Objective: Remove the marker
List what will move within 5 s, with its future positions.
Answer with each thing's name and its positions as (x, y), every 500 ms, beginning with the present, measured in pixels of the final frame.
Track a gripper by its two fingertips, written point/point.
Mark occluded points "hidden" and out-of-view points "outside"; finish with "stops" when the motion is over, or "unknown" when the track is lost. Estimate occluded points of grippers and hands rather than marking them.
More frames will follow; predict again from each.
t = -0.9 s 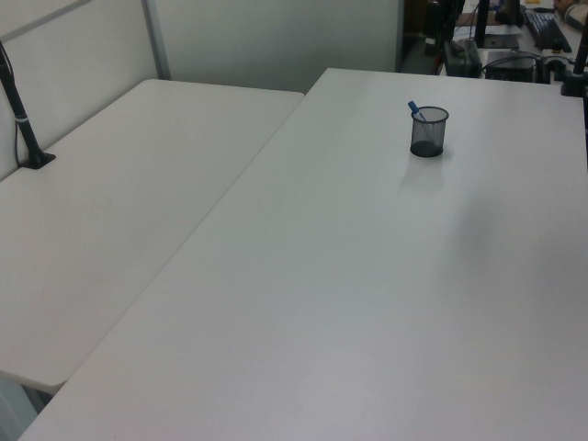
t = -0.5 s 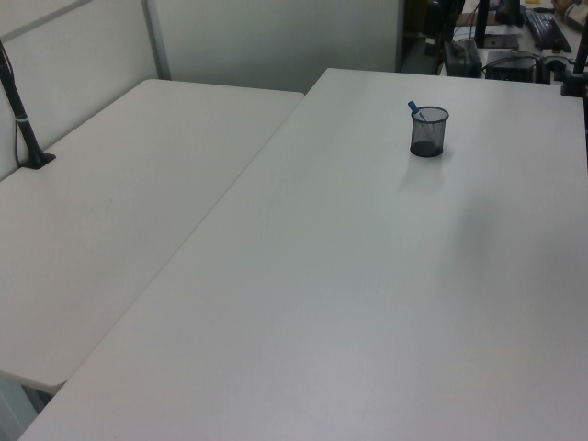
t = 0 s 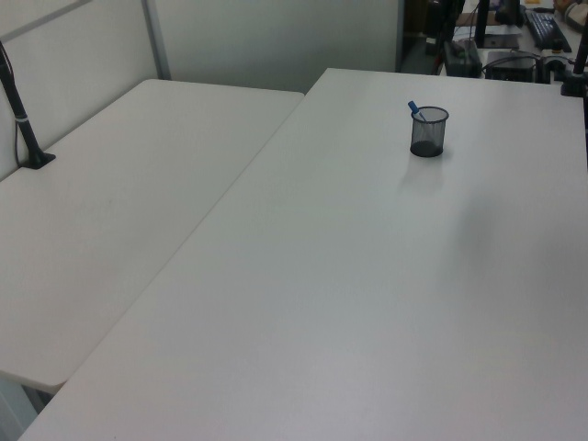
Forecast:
blue and white marker: (425, 125) (425, 125) (425, 125) (425, 125) (426, 125) (425, 121) (432, 71) (439, 75) (404, 172) (395, 207) (387, 231)
gripper: (446, 40)/(431, 55) (454, 31)/(449, 47) (439, 50)/(432, 69) (426, 90)/(419, 107) (409, 104)/(403, 112) (405, 104)/(403, 107) (412, 49)/(409, 51) (412, 55)/(410, 56) (376, 157)/(373, 158) (360, 202)/(358, 204) (361, 209)/(353, 217)

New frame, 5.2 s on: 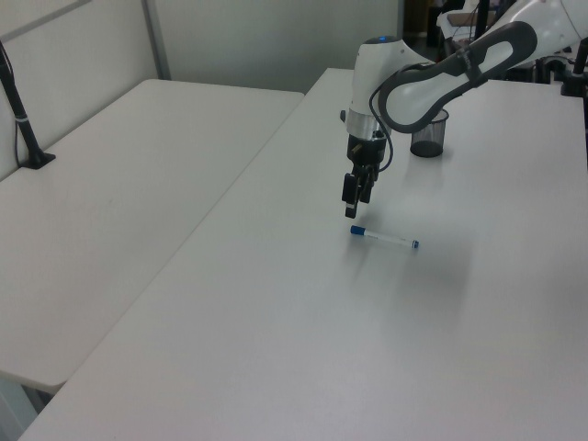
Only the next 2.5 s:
gripper: (363, 204)/(351, 217) (364, 176)/(350, 191) (418, 73)/(404, 87) (461, 37)/(444, 49) (442, 44)/(427, 57) (436, 45)/(421, 58)

